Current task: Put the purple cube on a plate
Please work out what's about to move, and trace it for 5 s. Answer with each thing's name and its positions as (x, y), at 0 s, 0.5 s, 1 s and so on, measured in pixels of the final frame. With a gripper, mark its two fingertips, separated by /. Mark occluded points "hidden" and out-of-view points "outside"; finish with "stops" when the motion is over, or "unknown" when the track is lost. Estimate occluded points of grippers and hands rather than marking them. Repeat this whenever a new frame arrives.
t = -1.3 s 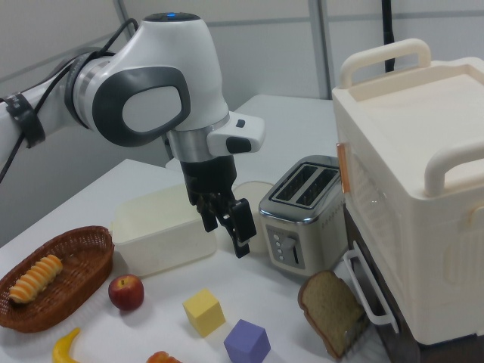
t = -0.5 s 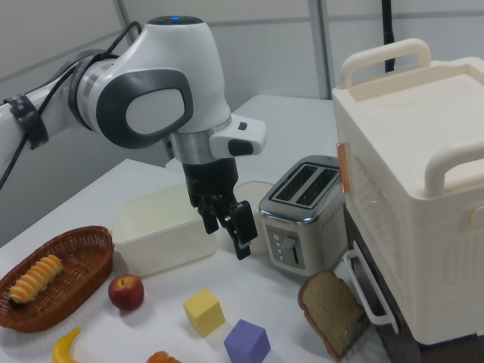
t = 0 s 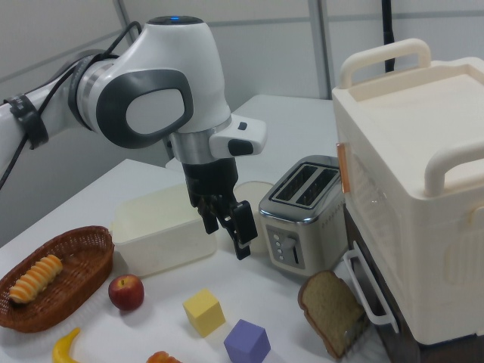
gripper: (244, 256)/(215, 232) (244, 256)/(215, 233) (243, 257)/(215, 234) (243, 257)/(215, 234) (243, 256)/(214, 234) (243, 256)/(214, 234) (249, 258)/(220, 236) (254, 257)/(224, 237) (258, 264)/(229, 245) (262, 290)/(230, 274) (262, 307)/(229, 291)

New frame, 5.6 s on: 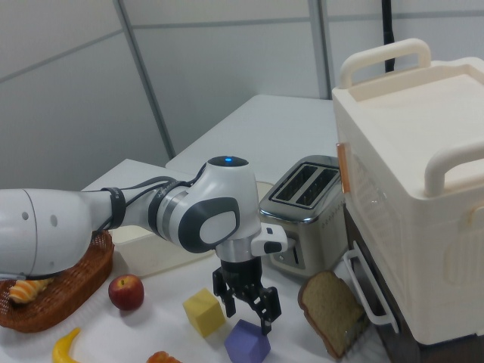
purple cube: (247, 343) (247, 343) (226, 347) (204, 350) (201, 348) (197, 346) (197, 346) (197, 346) (197, 346) hidden hidden
gripper: (266, 332)/(234, 316) (264, 332)/(232, 316) (262, 333)/(232, 319) (254, 334)/(241, 328) (253, 332)/(225, 320) (234, 334)/(195, 319) (224, 343)/(186, 328) (220, 343)/(185, 330) (215, 350)/(186, 340) (218, 350)/(194, 340) outside

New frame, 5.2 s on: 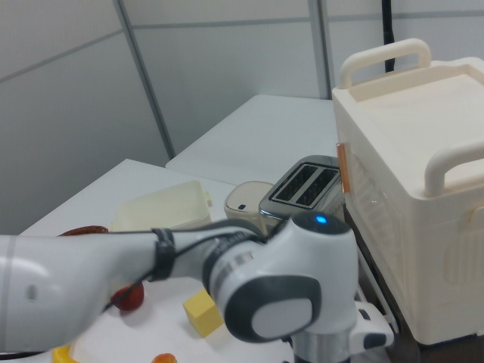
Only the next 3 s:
gripper: outside outside outside (322, 321)/(288, 297) (258, 274)/(230, 254) (248, 264)/(220, 245) (236, 259)/(208, 236)

